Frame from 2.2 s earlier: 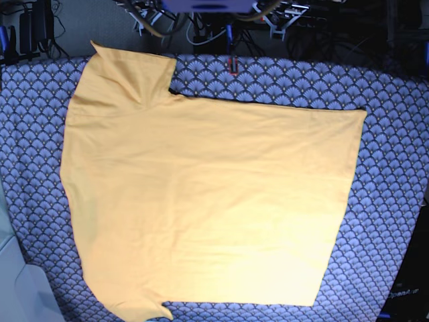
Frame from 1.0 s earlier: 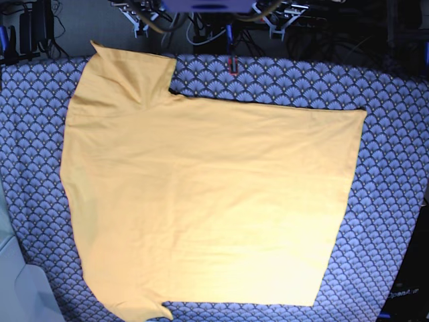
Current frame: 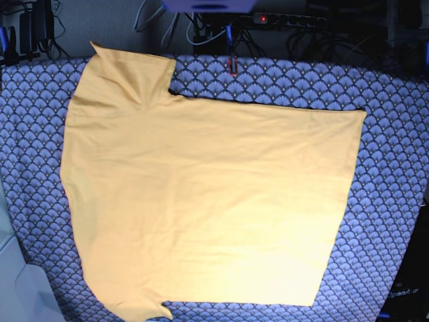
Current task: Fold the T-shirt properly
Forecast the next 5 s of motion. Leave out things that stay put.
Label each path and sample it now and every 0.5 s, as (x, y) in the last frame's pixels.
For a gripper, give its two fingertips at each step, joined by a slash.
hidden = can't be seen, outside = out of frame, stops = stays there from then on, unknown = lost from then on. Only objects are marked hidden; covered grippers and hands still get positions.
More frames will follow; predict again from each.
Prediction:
robot's left gripper: outside outside outside (334, 30)/(334, 30) (341, 85)/(329, 84) (343, 92)/(330, 91) (354, 92)/(340, 92) (356, 91)/(343, 91) (357, 91)/(344, 90) (383, 101)/(363, 102) (382, 109)/(366, 115)
robot's right gripper: outside outside outside (110, 41)/(109, 42) (103, 88)/(101, 88) (89, 101)/(79, 101) (95, 87)/(85, 87) (85, 80)/(76, 80) (103, 78)/(97, 78) (101, 79)/(100, 79) (102, 79)/(101, 79)

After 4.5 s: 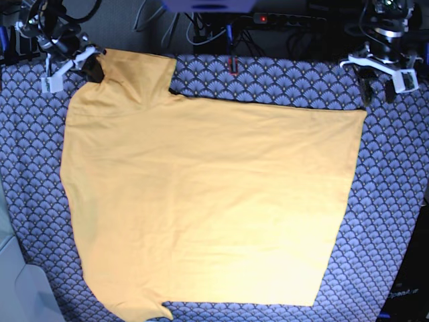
yellow T-shirt: (200, 191) (200, 191) (200, 191) (200, 191) (200, 191) (202, 185) (206, 179) (208, 174) (211, 169) stops
robot's left gripper: (383, 101)/(363, 102) (382, 109)/(366, 115) (370, 110)/(356, 117) (357, 120)/(342, 127) (351, 120)/(350, 120) (358, 115)/(357, 115) (362, 97)/(361, 98) (371, 79)/(370, 80) (366, 77)/(365, 77) (366, 77)/(365, 77) (363, 74)/(362, 75)
robot's right gripper: (101, 79)/(100, 79) (102, 79)/(101, 79) (101, 79)/(100, 79) (101, 80)/(100, 80) (99, 80)/(99, 80) (89, 80)/(88, 80) (76, 75)/(75, 76) (55, 75)/(54, 75) (68, 65)/(67, 65) (77, 61)/(66, 62) (80, 59)/(67, 61)

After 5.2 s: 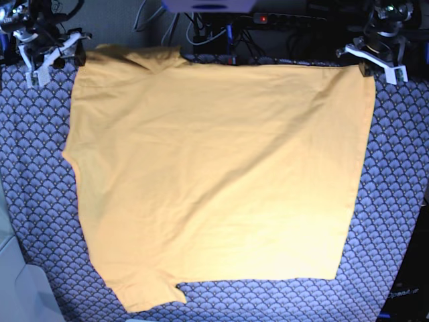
yellow T-shirt: (211, 168) (211, 168) (211, 168) (211, 168) (211, 168) (211, 168) (211, 169) (208, 176) (208, 199) (209, 206) (209, 208)
robot's left gripper: (363, 74)/(362, 75) (363, 74)/(362, 74) (363, 74)/(362, 74) (363, 74)/(362, 74) (363, 75)/(363, 75) (364, 78)/(363, 78) (366, 81)/(365, 81) (373, 114)/(372, 114) (383, 155)/(382, 155) (376, 163)/(376, 164) (365, 184)/(364, 185)
robot's right gripper: (83, 62)/(65, 64) (85, 57)/(67, 60) (85, 57)/(67, 60) (96, 58)/(79, 62) (104, 50)/(88, 52) (96, 54)/(95, 54) (89, 71)/(88, 71) (78, 104)/(77, 104) (74, 146)/(73, 146) (85, 181)/(85, 181) (84, 194)/(83, 194)

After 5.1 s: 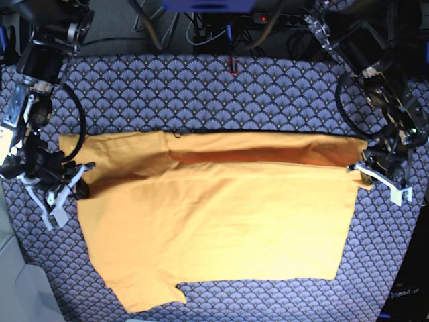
robot's left gripper: (363, 182)/(362, 182) (371, 193)/(370, 193) (373, 197)/(372, 197) (374, 196)/(370, 197) (380, 189)/(360, 193) (373, 154)/(354, 158) (370, 136)/(353, 143) (367, 148)/(351, 156) (363, 150)/(347, 158) (351, 150)/(350, 151) (350, 149)/(349, 150)
robot's right gripper: (87, 194)/(86, 195) (96, 204)/(95, 205) (92, 210)/(91, 211) (93, 206)/(91, 207) (100, 196)/(85, 200) (79, 177)/(66, 179) (81, 169)/(67, 172) (80, 164)/(67, 167) (76, 164)/(62, 167) (76, 167)/(62, 170) (79, 160)/(66, 161)

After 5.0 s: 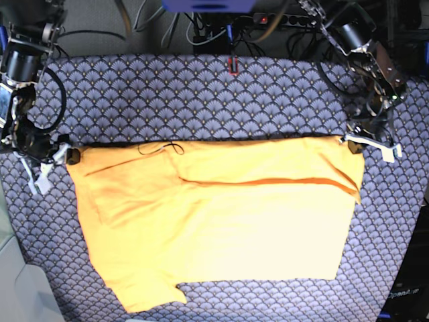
yellow T-shirt: (210, 213) (211, 213) (212, 212) (211, 204) (210, 190) (210, 178) (211, 169) (212, 160) stops
robot's left gripper: (350, 149)/(349, 150) (352, 149)/(351, 149) (354, 147)/(353, 147) (361, 140)/(360, 141) (362, 135)/(361, 135) (369, 121)/(368, 121) (372, 108)/(370, 108) (370, 100)/(368, 100) (380, 97)/(357, 99) (403, 104)/(373, 107) (412, 178)/(378, 177)
robot's right gripper: (79, 160)/(66, 161) (81, 154)/(68, 155) (87, 155)/(86, 155) (71, 147)/(69, 147) (66, 115)/(64, 115) (65, 95)/(64, 95) (66, 76)/(65, 76) (71, 71)/(69, 71) (77, 67)/(62, 70) (39, 93)/(19, 94) (55, 194)/(36, 195)

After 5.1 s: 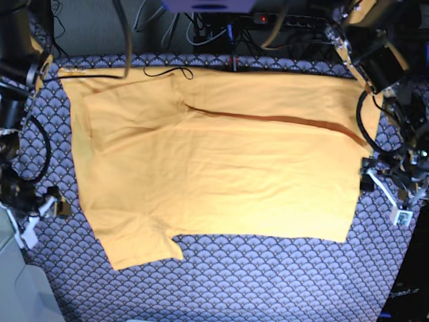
yellow T-shirt: (212, 158) (212, 158) (212, 158) (212, 158) (212, 158) (212, 158) (212, 158) (212, 158) (212, 156) (212, 150) (212, 146)
robot's left gripper: (399, 193)/(365, 188) (385, 209)/(353, 205) (383, 198)/(351, 193) (377, 194)/(346, 190) (367, 217)/(337, 217) (360, 217)/(331, 224) (355, 216)/(326, 222) (338, 216)/(337, 216) (346, 211)/(345, 211) (352, 209)/(351, 209) (359, 198)/(357, 198)
robot's right gripper: (66, 210)/(48, 211) (94, 224)/(77, 223) (97, 211)/(80, 209) (97, 207)/(92, 206) (95, 207)/(94, 207) (96, 206)/(95, 206) (95, 206)/(94, 206) (96, 206)/(95, 206) (95, 205)/(94, 205) (88, 193)/(88, 193) (83, 185)/(82, 186)

